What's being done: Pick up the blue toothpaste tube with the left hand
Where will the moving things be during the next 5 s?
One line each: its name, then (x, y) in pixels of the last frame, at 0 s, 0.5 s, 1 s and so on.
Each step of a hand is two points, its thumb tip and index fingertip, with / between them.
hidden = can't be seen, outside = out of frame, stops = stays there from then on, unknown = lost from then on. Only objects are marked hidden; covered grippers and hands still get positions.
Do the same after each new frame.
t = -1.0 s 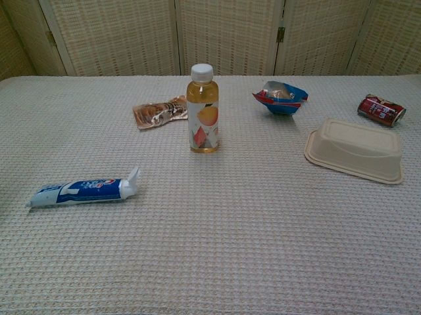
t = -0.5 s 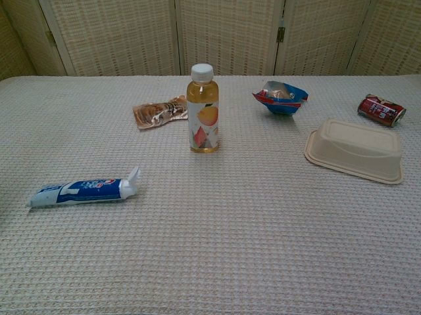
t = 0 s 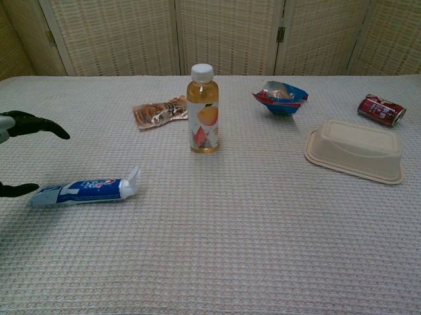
blue toothpaste tube: (87, 192) (87, 192) (87, 192) (91, 190) (105, 182) (136, 158) (156, 150) (159, 146) (157, 139) (158, 137) (162, 124)
left robot hand: (38, 186)/(68, 137) (72, 199)/(95, 167) (78, 198)/(90, 180) (83, 196)/(93, 179) (96, 190)/(105, 173) (122, 167)/(133, 145) (140, 160)/(153, 136) (143, 157)/(155, 133) (142, 147)/(153, 124) (142, 145)/(153, 122) (147, 134)/(156, 109)
right robot hand: outside outside outside outside outside (377, 126)/(341, 56) (298, 148)/(244, 80) (263, 160)/(208, 94) (261, 159)/(209, 94) (272, 157)/(223, 93) (258, 125)/(214, 33)

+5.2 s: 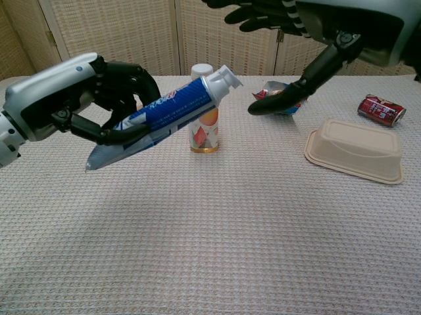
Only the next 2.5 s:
blue toothpaste tube: (163, 118) (174, 112) (178, 108) (177, 106) (169, 100) (155, 152)
left robot hand: (149, 129)/(157, 102) (159, 123)/(166, 96) (164, 119)/(170, 92) (166, 117)/(170, 90) (160, 109)/(164, 84) (150, 156)/(158, 137)
right robot hand: (250, 110)/(208, 4) (206, 52)/(185, 13) (166, 50)/(157, 17) (146, 25)/(146, 2) (171, 4)/(165, 6) (238, 0)/(225, 2)

